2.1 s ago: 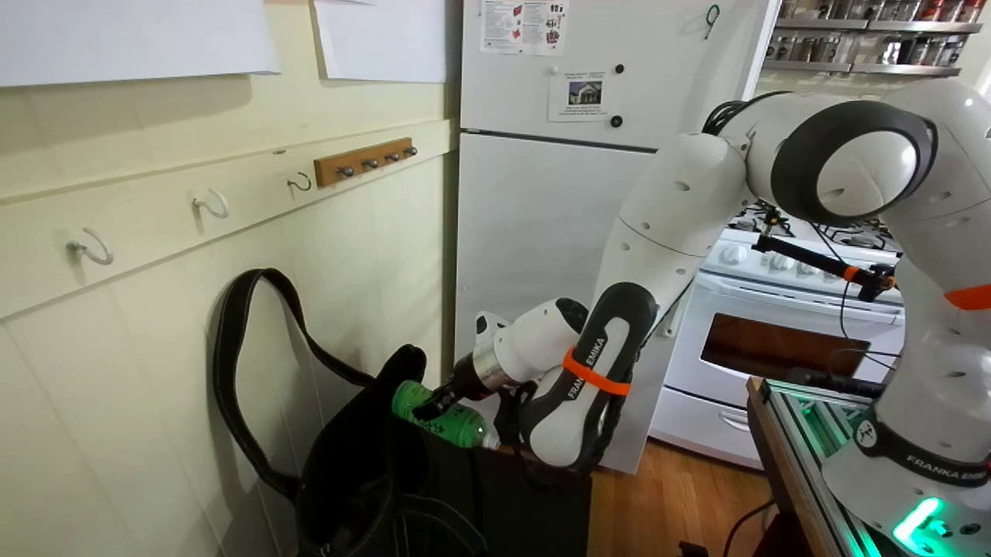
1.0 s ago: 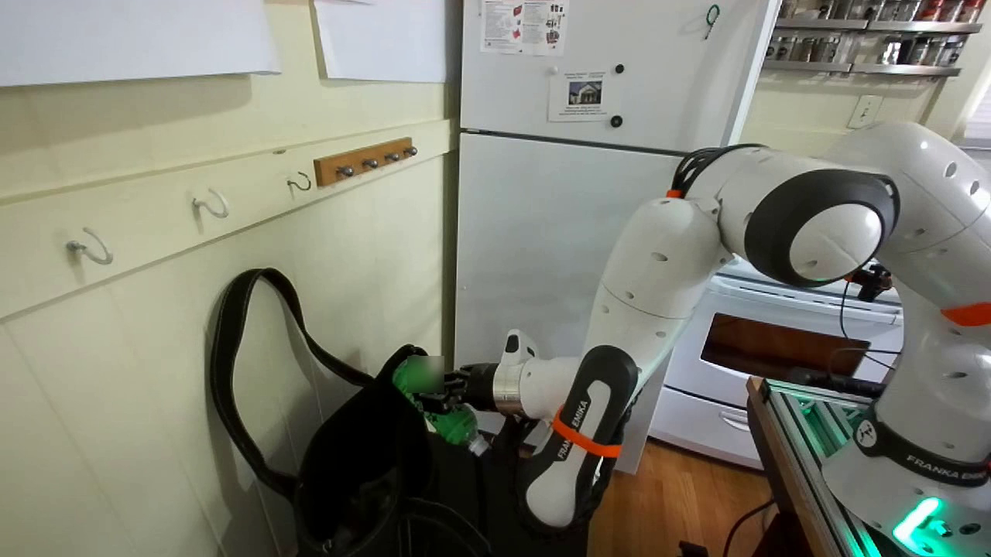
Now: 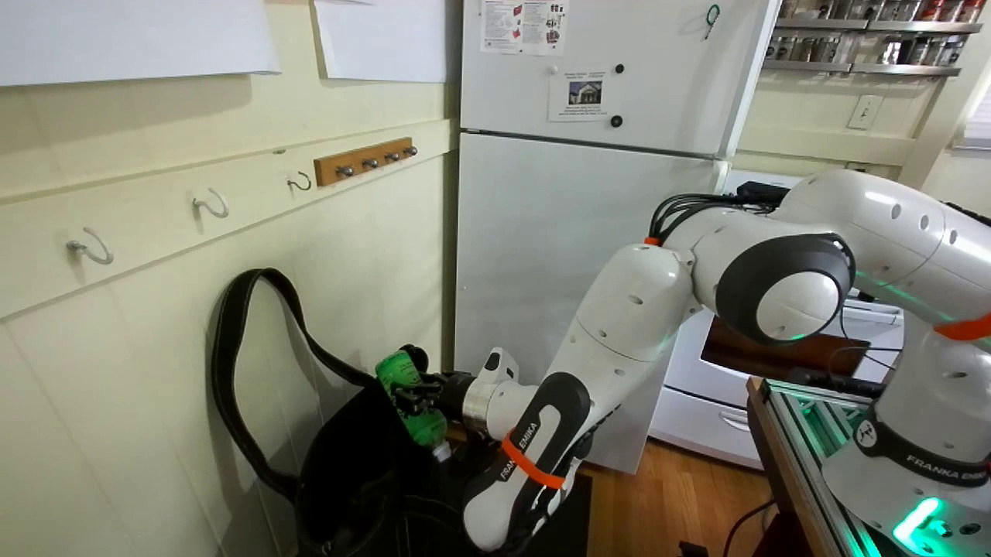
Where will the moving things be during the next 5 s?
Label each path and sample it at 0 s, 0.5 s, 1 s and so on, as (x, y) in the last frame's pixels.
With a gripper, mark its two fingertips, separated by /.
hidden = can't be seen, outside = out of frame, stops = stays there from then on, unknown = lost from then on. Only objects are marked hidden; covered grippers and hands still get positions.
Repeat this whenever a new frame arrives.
gripper: (415, 378)/(392, 389) (415, 378)/(391, 388) (419, 383)/(395, 390) (410, 385)/(385, 392) (402, 365)/(377, 373) (407, 372)/(381, 380) (413, 372)/(389, 379) (420, 381)/(395, 386) (419, 386)/(394, 390) (418, 386)/(393, 392) (415, 392)/(391, 401)

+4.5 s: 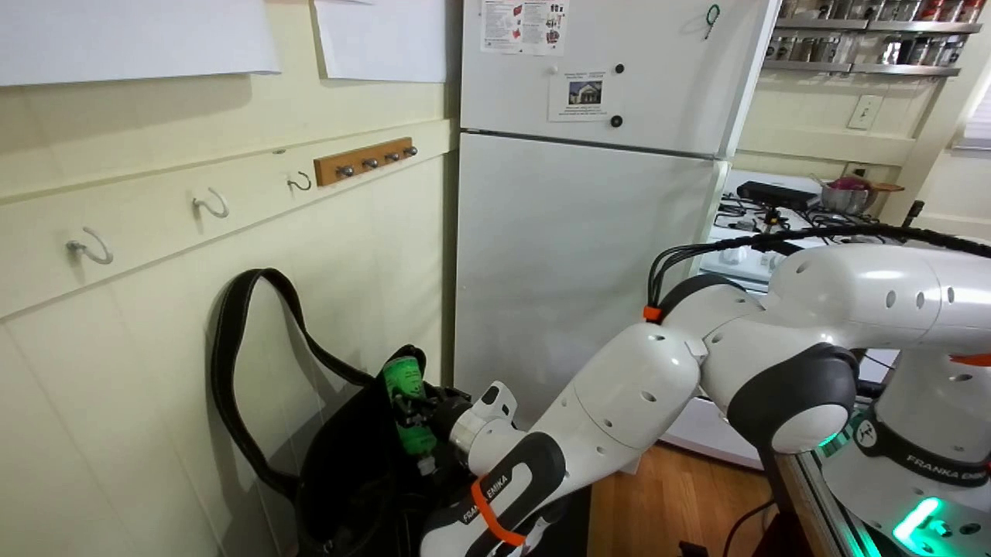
green plastic bottle: (410, 410) (410, 409) (410, 408) (410, 408) (410, 407) (408, 406) (401, 402) (394, 398) (398, 400) (407, 405) (414, 401)
gripper: (418, 386)/(393, 392) (416, 392)/(391, 401) (415, 383)/(391, 393) (415, 384)/(390, 393) (412, 386)/(387, 398) (415, 380)/(391, 393) (405, 384)/(380, 396) (397, 371)/(373, 383) (402, 373)/(378, 386) (412, 381)/(389, 393) (418, 375)/(394, 385)

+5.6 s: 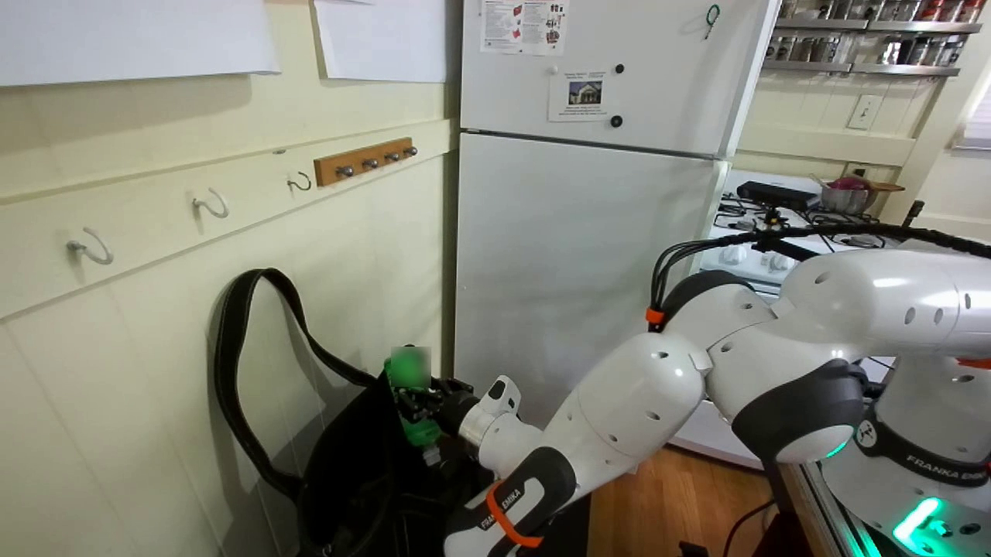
green plastic bottle: (413, 402) (404, 402) (401, 404) (404, 408) (406, 411) (409, 428) (412, 447) (410, 453) (409, 463) stops
gripper: (420, 378)/(396, 386) (411, 377)/(386, 385) (407, 378)/(383, 387) (409, 382)/(385, 393) (412, 387)/(385, 400) (420, 386)/(384, 406) (415, 393)/(379, 414) (408, 406)/(373, 427) (403, 420)/(368, 441) (396, 422)/(363, 447) (411, 421)/(382, 450)

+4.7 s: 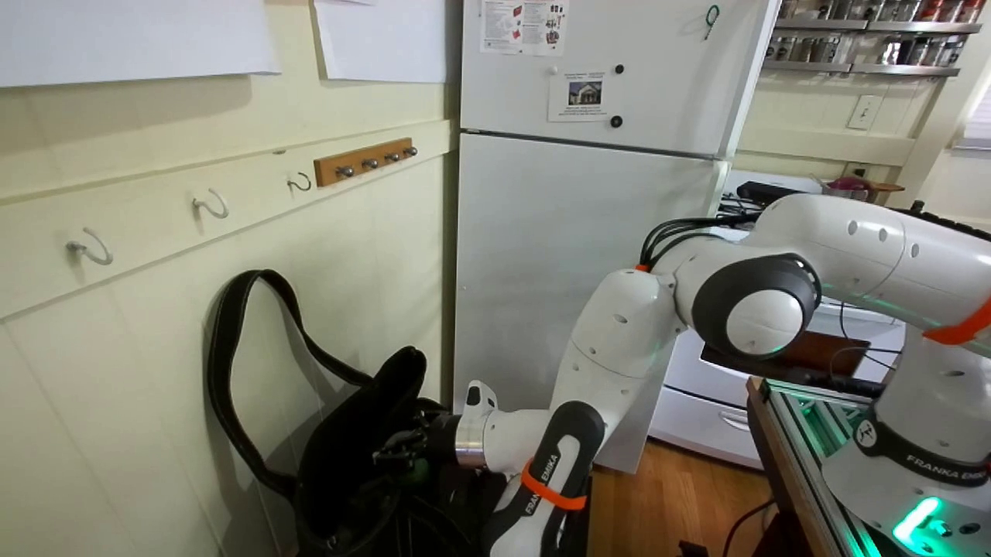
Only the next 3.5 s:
gripper: (396, 427)/(365, 455) (427, 412)/(400, 441) (455, 395)/(432, 425) (474, 393)/(458, 423) (488, 401)/(476, 430) (506, 402)/(495, 430) (532, 389)/(521, 419) (543, 378)/(537, 411)

